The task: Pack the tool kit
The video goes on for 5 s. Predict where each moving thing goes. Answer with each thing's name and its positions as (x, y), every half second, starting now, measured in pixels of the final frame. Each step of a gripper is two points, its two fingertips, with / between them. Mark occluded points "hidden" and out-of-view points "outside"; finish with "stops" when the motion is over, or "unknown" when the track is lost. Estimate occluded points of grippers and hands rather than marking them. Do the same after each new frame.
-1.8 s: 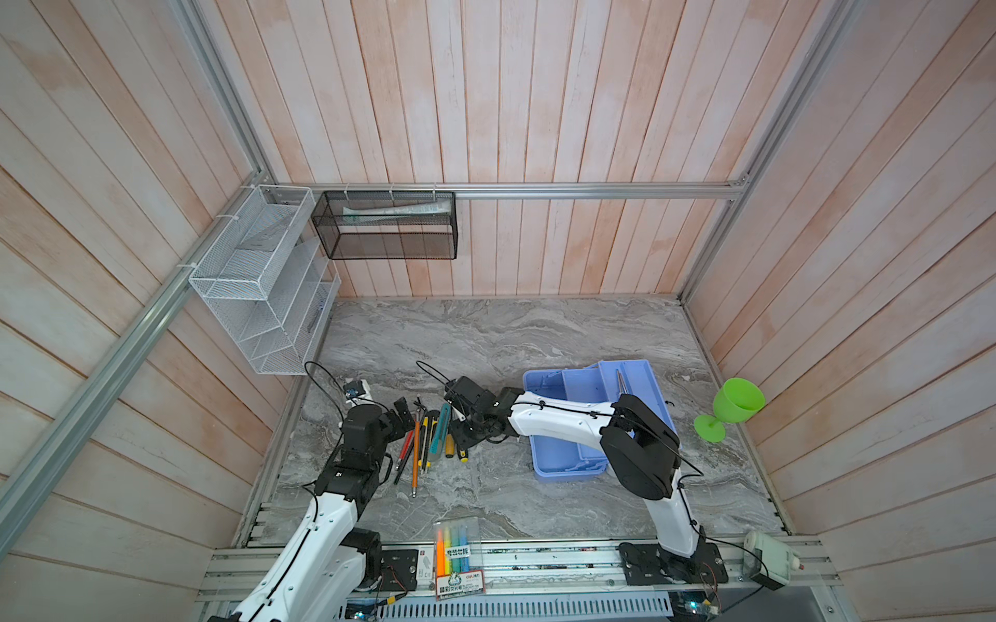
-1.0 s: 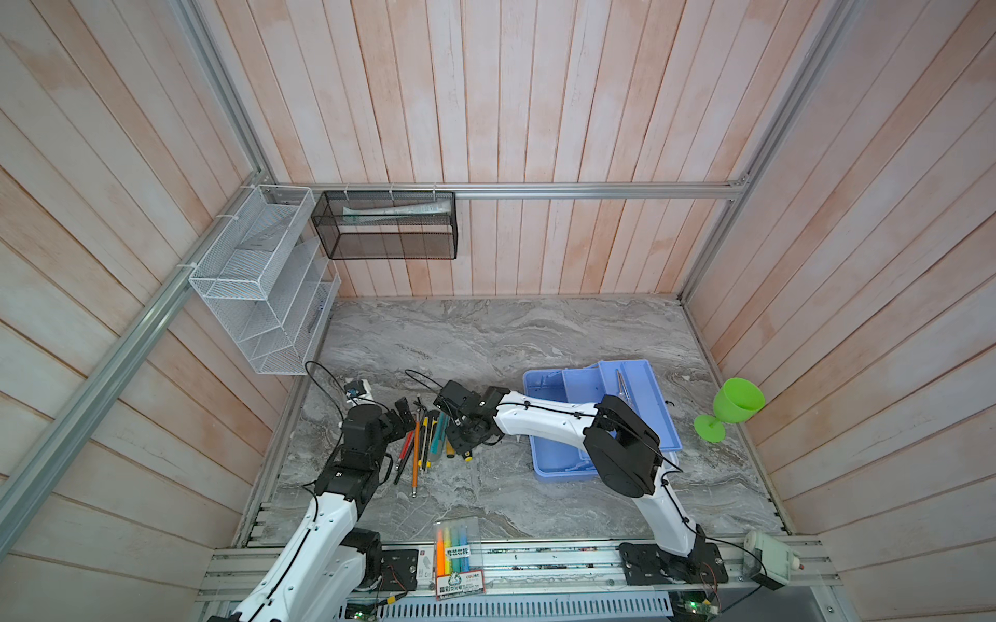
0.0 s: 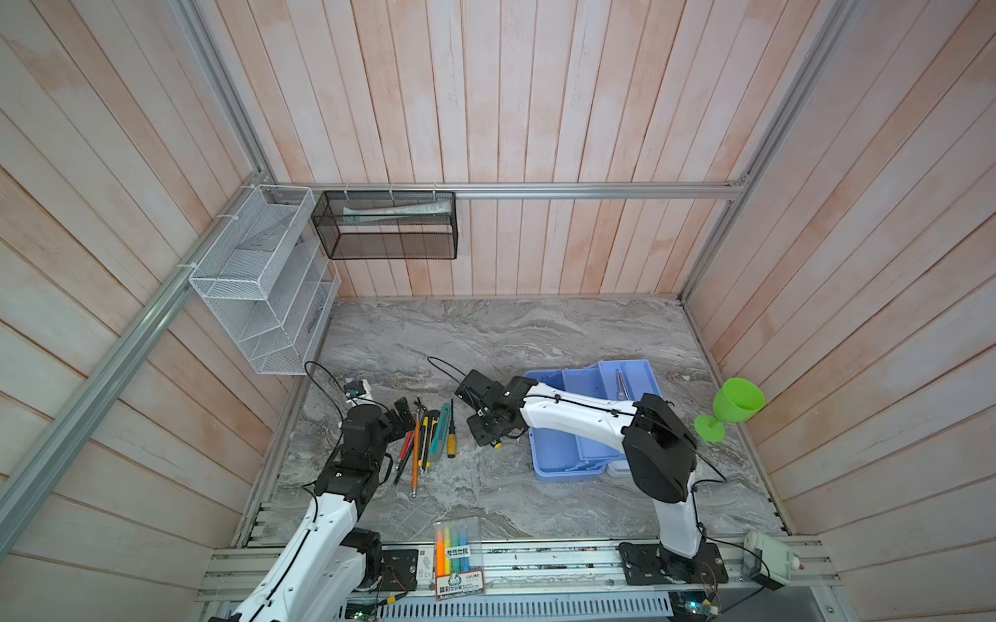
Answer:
yellow and black screwdriver: (489, 423) (553, 393) (617, 383) (644, 391) stops
orange-handled screwdriver: (451, 429) (451, 429) (451, 429) (451, 429) (451, 429) (451, 429) (451, 429) (451, 429) (451, 430) (454, 432) (471, 425)
robot's right gripper: (482, 432)/(488, 428) (546, 390)/(553, 389) (625, 381)/(633, 381) (645, 397)/(652, 397) (637, 392)/(653, 391) (502, 402)/(516, 398) (444, 427)/(458, 422) (443, 440)/(457, 432) (447, 441)/(459, 435) (448, 445)/(455, 442) (470, 444)/(476, 441)

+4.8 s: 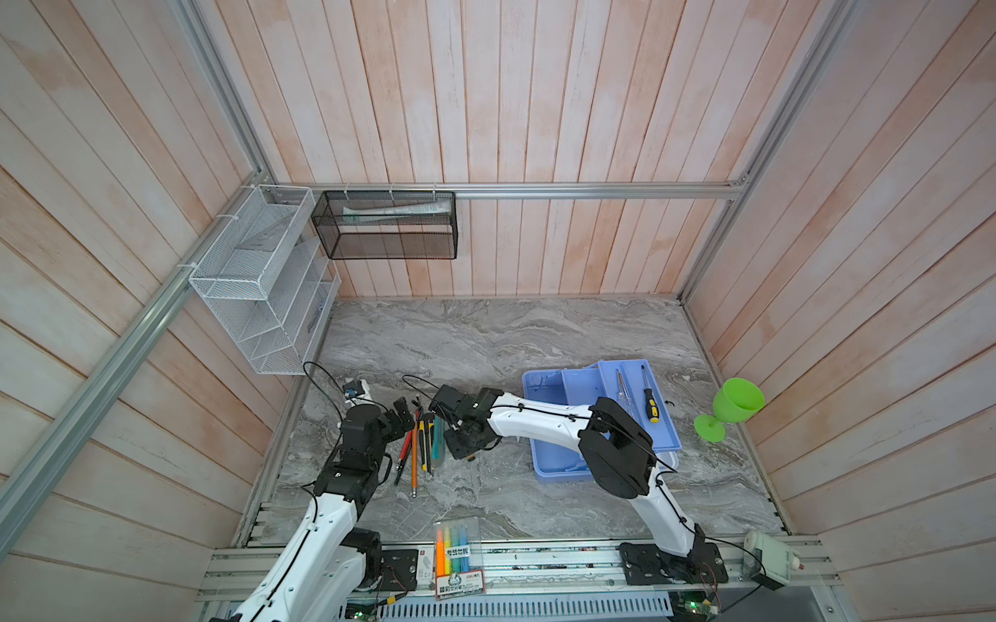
orange-handled screwdriver: (461, 434) (487, 411) (561, 382) (630, 372) (641, 381) (644, 389) hidden (644, 389) stops
robot's right gripper: (459, 447)/(465, 444) (480, 423)/(487, 420) (555, 382)/(563, 381) (630, 381)/(638, 382) (638, 395)/(646, 395) (640, 399)/(654, 398) (559, 384)/(572, 381) (454, 419)/(470, 413) (435, 436)/(452, 429) (433, 441)/(449, 433) (449, 446)/(465, 436)

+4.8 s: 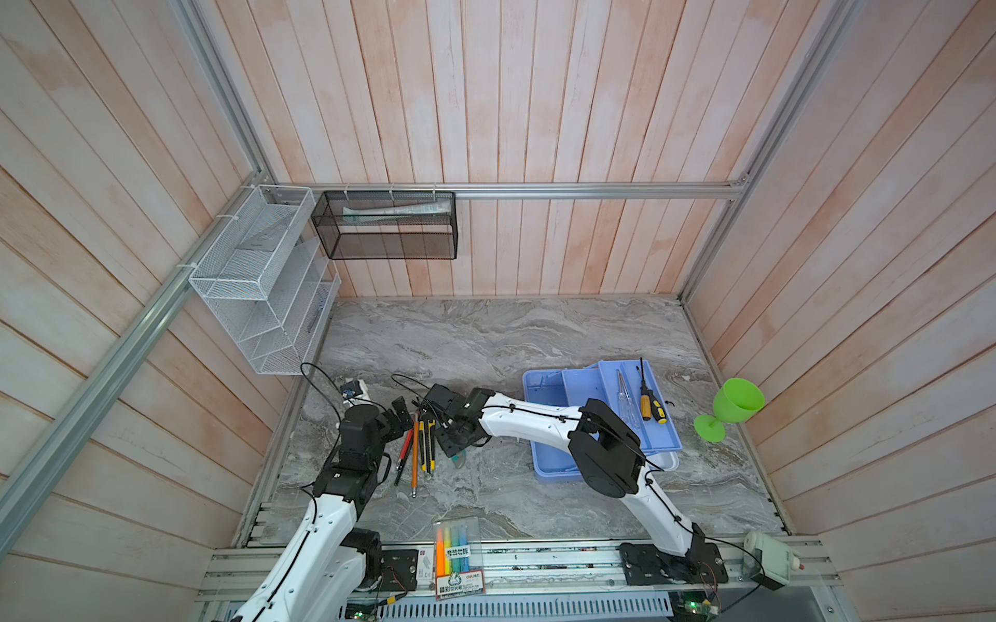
teal utility knife: (448, 437) (450, 435) (450, 435) (452, 434) (453, 434) (464, 428) (489, 413) (558, 405) (586, 416) stops
robot's right gripper: (445, 445)/(461, 435) (439, 444)/(456, 433) (447, 444)/(462, 431) (449, 441)/(461, 432) (453, 436)/(462, 430) (462, 430)/(471, 424) (481, 411)/(489, 407) (552, 392)/(562, 390) (587, 412)/(597, 411) (577, 412)/(590, 410) (557, 389)/(576, 385)

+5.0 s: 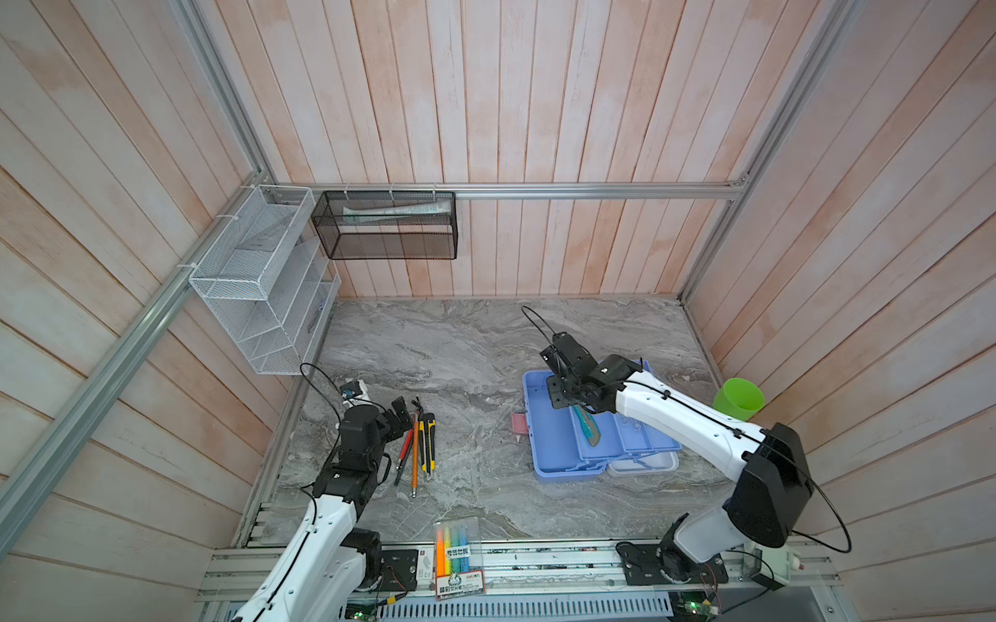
yellow and black utility knife: (428, 443) (428, 443) (428, 443) (430, 443) (433, 442) (436, 442) (438, 440) (443, 440) (476, 415) (536, 402) (589, 398)
robot's left gripper: (365, 414)/(402, 399) (358, 418)/(394, 400) (350, 421)/(385, 401) (350, 421)/(385, 401) (351, 421)/(387, 401) (351, 421)/(387, 401) (351, 421)/(387, 401) (352, 421)/(388, 401) (373, 428)/(405, 408) (393, 438)/(423, 418) (399, 443)/(429, 423)
robot's right gripper: (557, 389)/(576, 385) (439, 424)/(459, 414) (418, 439)/(437, 426) (424, 442)/(444, 429) (435, 437)/(455, 422) (426, 442)/(445, 427) (427, 447)/(445, 433) (433, 442)/(443, 435) (465, 416)/(476, 411) (533, 385)/(545, 382) (585, 395)/(598, 393)

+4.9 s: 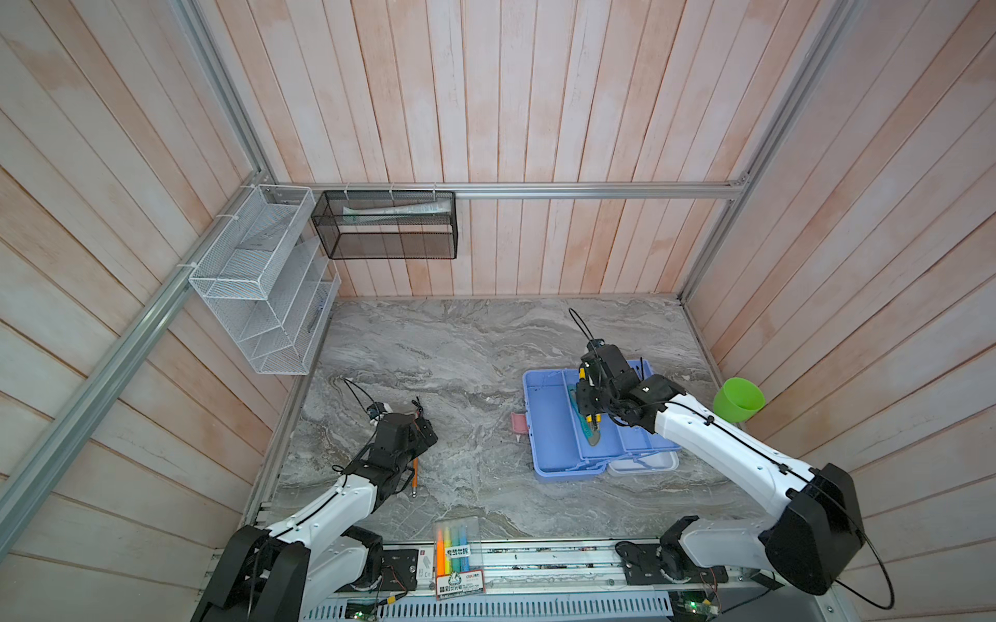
long thin orange tool: (416, 456) (416, 456) (416, 456) (416, 456) (416, 456) (416, 456) (426, 456) (437, 457) (448, 455) (464, 442) (479, 429)
black hex key: (409, 446) (409, 446) (409, 446) (409, 446) (409, 446) (409, 446) (417, 446) (424, 445) stops
robot's left gripper: (399, 444)/(429, 424) (403, 441)/(433, 421) (405, 439)/(435, 421) (409, 438)/(439, 421) (397, 437)/(429, 418) (407, 443)/(438, 424) (403, 436)/(434, 416) (360, 439)/(392, 414) (358, 440)/(390, 415) (365, 442)/(396, 420) (371, 440)/(403, 420)
robot's right gripper: (581, 392)/(593, 391) (586, 406)/(598, 404) (583, 399)/(603, 396) (554, 390)/(574, 387) (536, 396)/(553, 392) (521, 398)/(538, 393) (482, 422)/(498, 414) (437, 435)/(452, 427) (435, 437)/(446, 429) (444, 431)/(445, 431) (464, 423)/(466, 422)

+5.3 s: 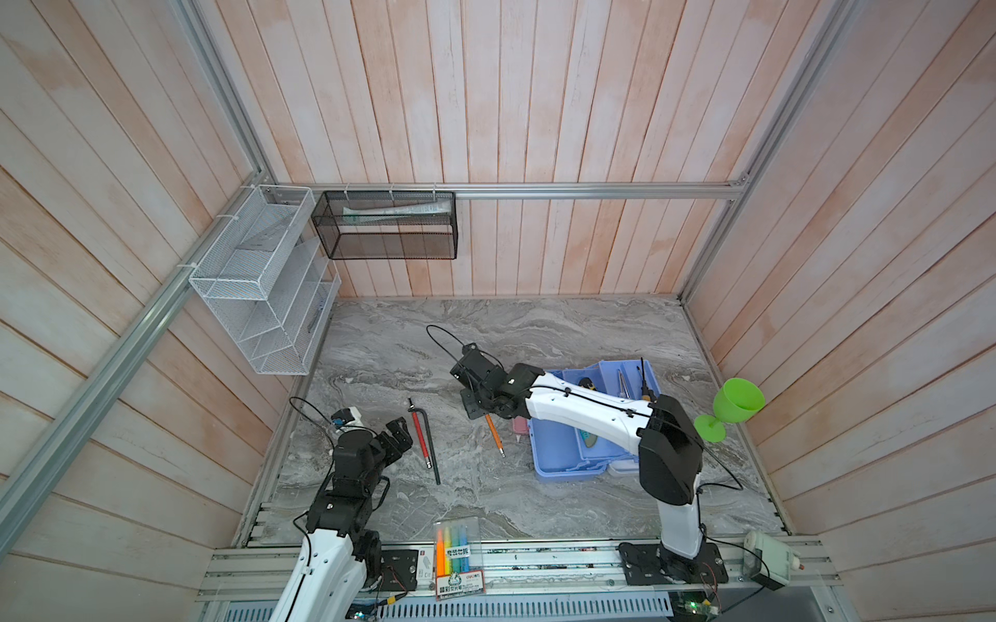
long thin orange tool: (489, 421) (543, 414) (548, 426) stops
robot's right gripper: (476, 396)/(477, 395) (534, 381)/(536, 381) (541, 395)/(543, 395) (537, 401)/(539, 401) (536, 405)/(541, 404) (532, 387)/(540, 385) (457, 398)/(468, 393) (427, 417)/(437, 411) (420, 425)/(430, 418) (423, 424)/(432, 418) (427, 415)/(428, 414)

